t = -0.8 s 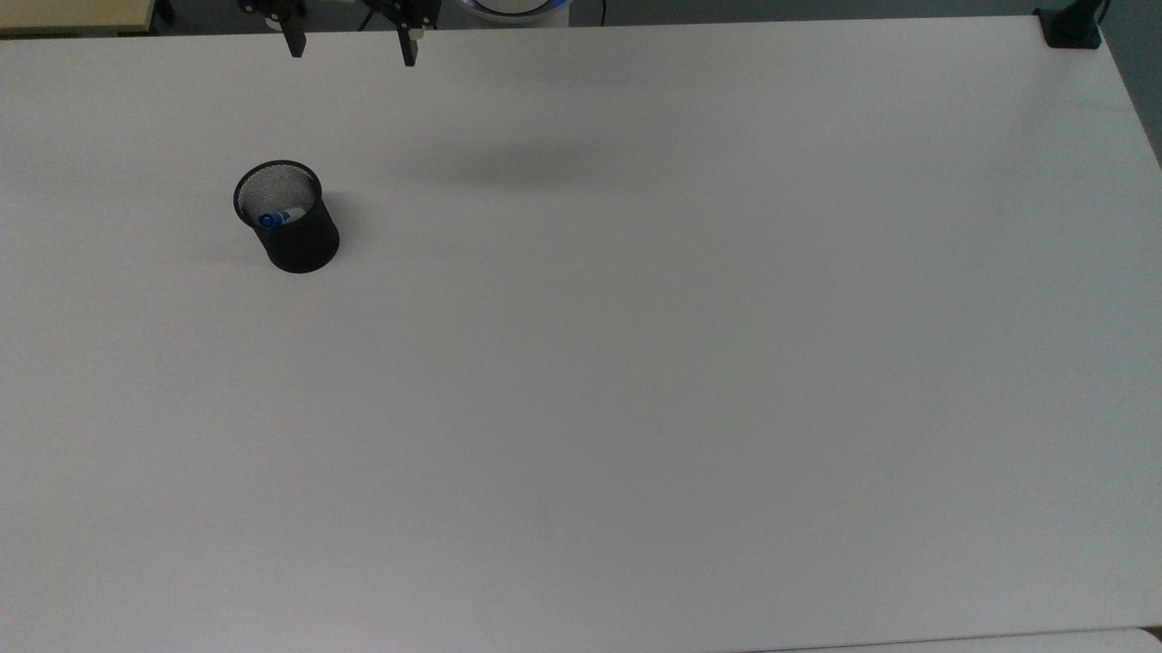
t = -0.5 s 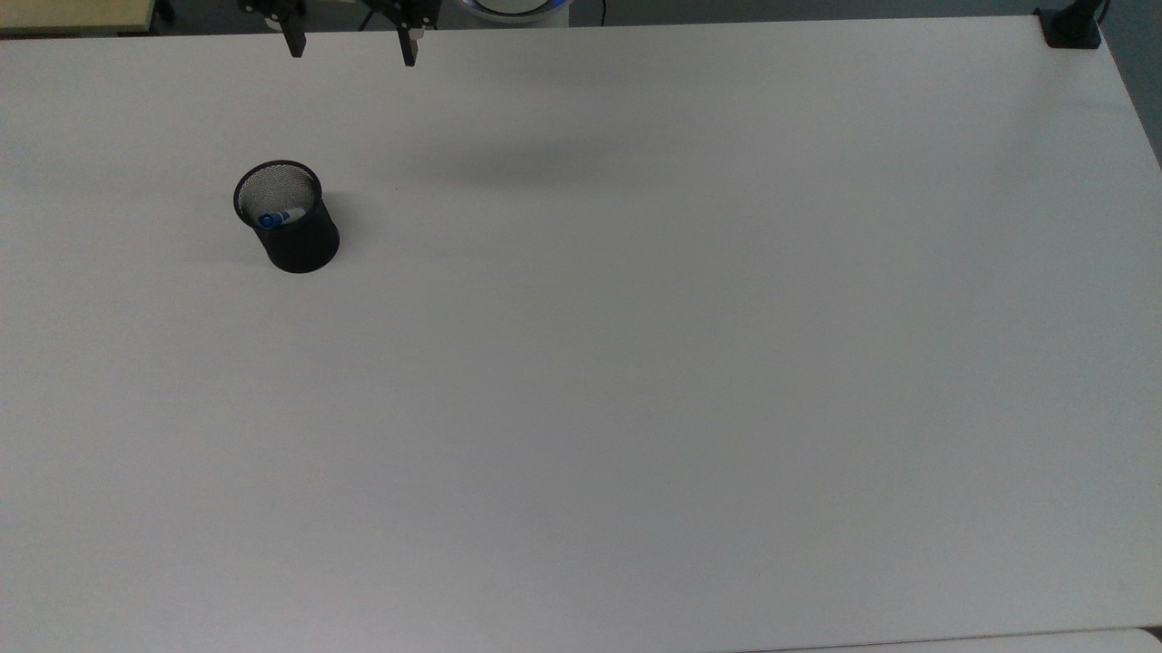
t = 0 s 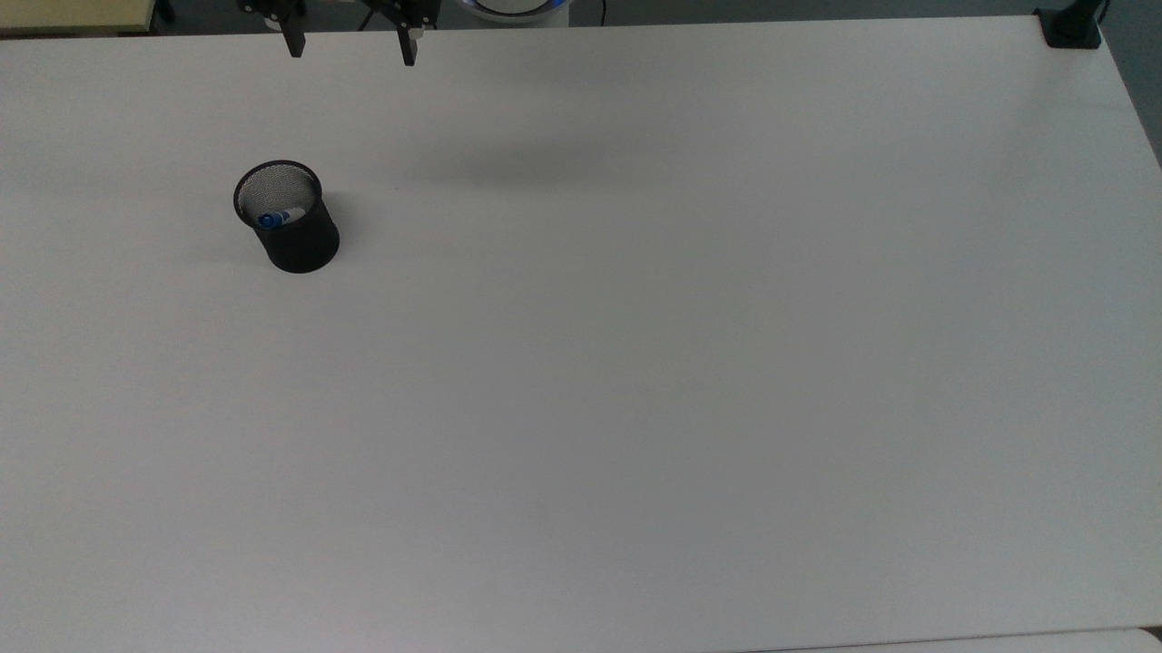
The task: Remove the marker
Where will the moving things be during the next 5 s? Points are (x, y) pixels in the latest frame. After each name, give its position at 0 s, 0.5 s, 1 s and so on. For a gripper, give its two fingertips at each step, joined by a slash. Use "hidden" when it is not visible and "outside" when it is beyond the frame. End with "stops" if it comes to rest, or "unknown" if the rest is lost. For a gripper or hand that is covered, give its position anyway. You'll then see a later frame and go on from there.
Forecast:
blue and white marker: (294, 219) (294, 219) (294, 219) (294, 219) hidden (285, 203) (281, 171) (308, 112) (415, 147) hidden hidden
gripper: (303, 53)/(404, 60) (254, 63)/(357, 55) (226, 160)/(321, 149) (226, 214)/(312, 205) (254, 245)/(299, 243) (261, 240)/(278, 239) (258, 199)/(275, 199) (284, 126)/(303, 125) (406, 172)/(422, 171) (474, 246)/(489, 245) (504, 289)/(518, 289)

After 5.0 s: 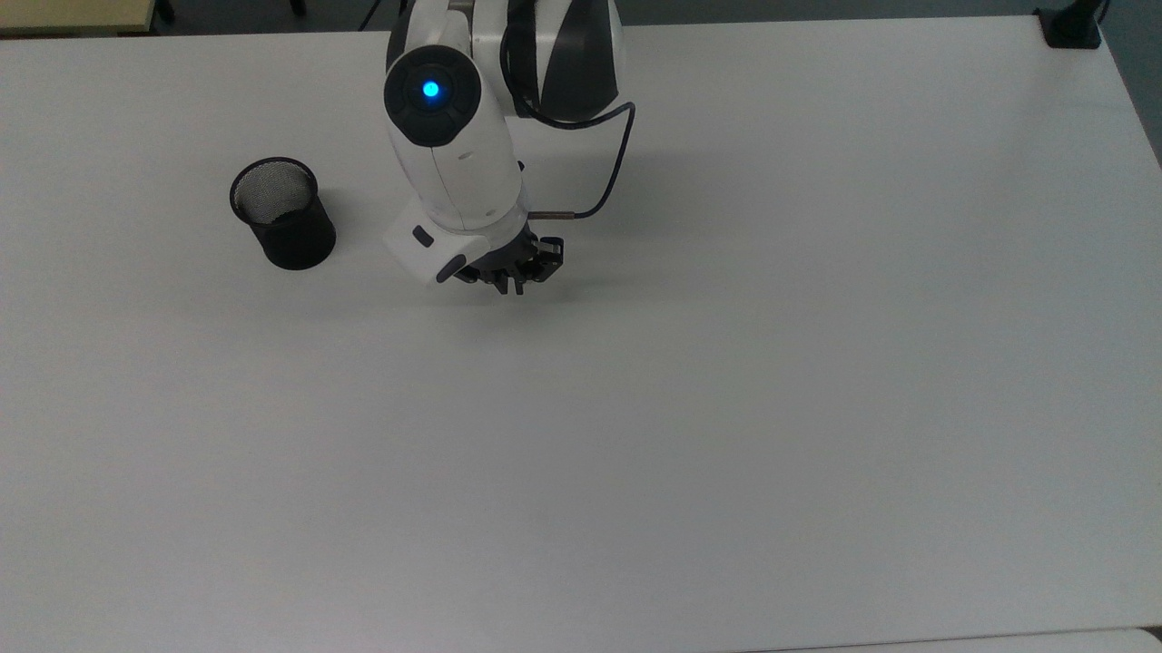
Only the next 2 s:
gripper: (505, 291)/(519, 291) (501, 296)/(555, 297) (456, 244)/(542, 250) (380, 79)/(475, 103) outside/(448, 11)

